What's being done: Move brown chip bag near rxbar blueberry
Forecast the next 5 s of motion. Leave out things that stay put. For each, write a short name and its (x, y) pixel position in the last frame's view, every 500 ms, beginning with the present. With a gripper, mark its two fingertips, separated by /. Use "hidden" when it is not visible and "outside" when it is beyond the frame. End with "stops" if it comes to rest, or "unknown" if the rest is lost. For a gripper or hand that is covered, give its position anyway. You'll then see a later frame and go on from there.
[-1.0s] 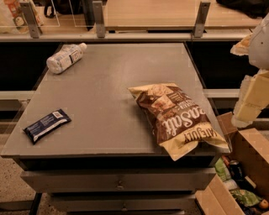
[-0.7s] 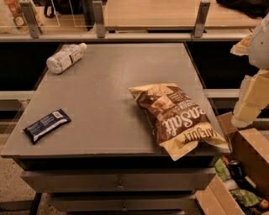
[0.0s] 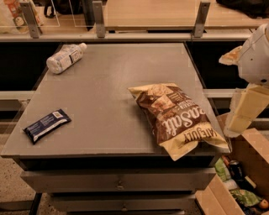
brown chip bag: (175, 117) (175, 117) (175, 117) (174, 116) (171, 114) (164, 111) (152, 107) (138, 103) (121, 101) (106, 101) (92, 101)
robot gripper with yellow fingers: (220, 61)/(229, 133) (208, 73)/(220, 145) (200, 84)/(212, 152) (192, 92)/(202, 152) (185, 100)/(190, 140) (176, 105)/(177, 128) (163, 102)/(164, 119) (148, 99)/(150, 112) (132, 95)/(134, 107) (118, 95)/(120, 106) (103, 94)/(106, 106)

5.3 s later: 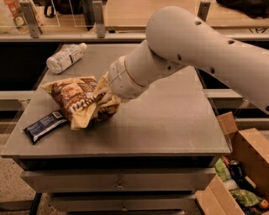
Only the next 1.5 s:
brown chip bag: (82, 100) (74, 103) (69, 104) (68, 105)
robot gripper with yellow fingers: (94, 94)/(97, 105) (86, 96)/(89, 107) (82, 97)/(86, 108) (81, 97)/(84, 109)

